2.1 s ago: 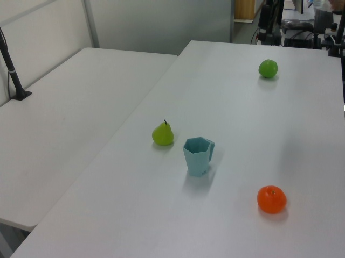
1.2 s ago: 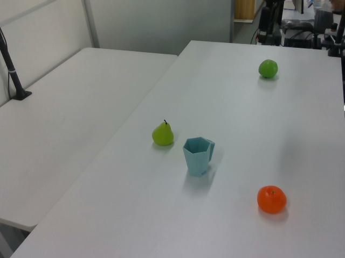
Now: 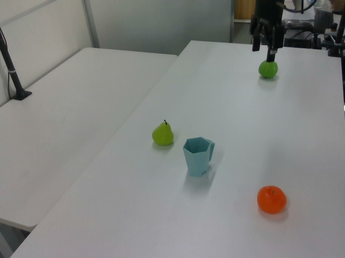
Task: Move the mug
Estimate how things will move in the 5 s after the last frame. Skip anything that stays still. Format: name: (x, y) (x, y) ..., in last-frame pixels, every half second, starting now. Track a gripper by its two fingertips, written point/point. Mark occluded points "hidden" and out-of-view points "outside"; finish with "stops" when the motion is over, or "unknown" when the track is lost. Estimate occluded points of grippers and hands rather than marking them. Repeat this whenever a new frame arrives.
light blue hexagonal mug: (198, 156) (198, 156) (198, 156) (198, 156) (198, 156) (198, 156) (198, 156) (197, 155) (195, 153) (192, 150) (193, 133)
gripper: (255, 52)/(269, 62) (248, 73)/(258, 79) (233, 91)/(244, 98) (220, 111)/(231, 120) (211, 133)/(221, 142) (207, 141)/(213, 148) (206, 143)/(212, 149) (207, 146)/(213, 152) (208, 147)/(211, 151) (206, 145)/(209, 149) (203, 132)/(207, 136)

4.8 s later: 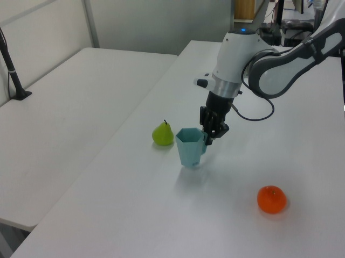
light blue hexagonal mug: (191, 147) (196, 119) (214, 89) (234, 70) (250, 72) (257, 89) (254, 98) stops
gripper: (204, 140)/(207, 144) (211, 116)/(213, 120) (230, 79)/(232, 83) (253, 62)/(254, 65) (269, 64)/(270, 67) (275, 86)/(275, 89) (270, 96)/(271, 99) (270, 97)/(270, 100) (276, 95)/(277, 105) (277, 72)/(274, 82) (271, 43)/(264, 53)

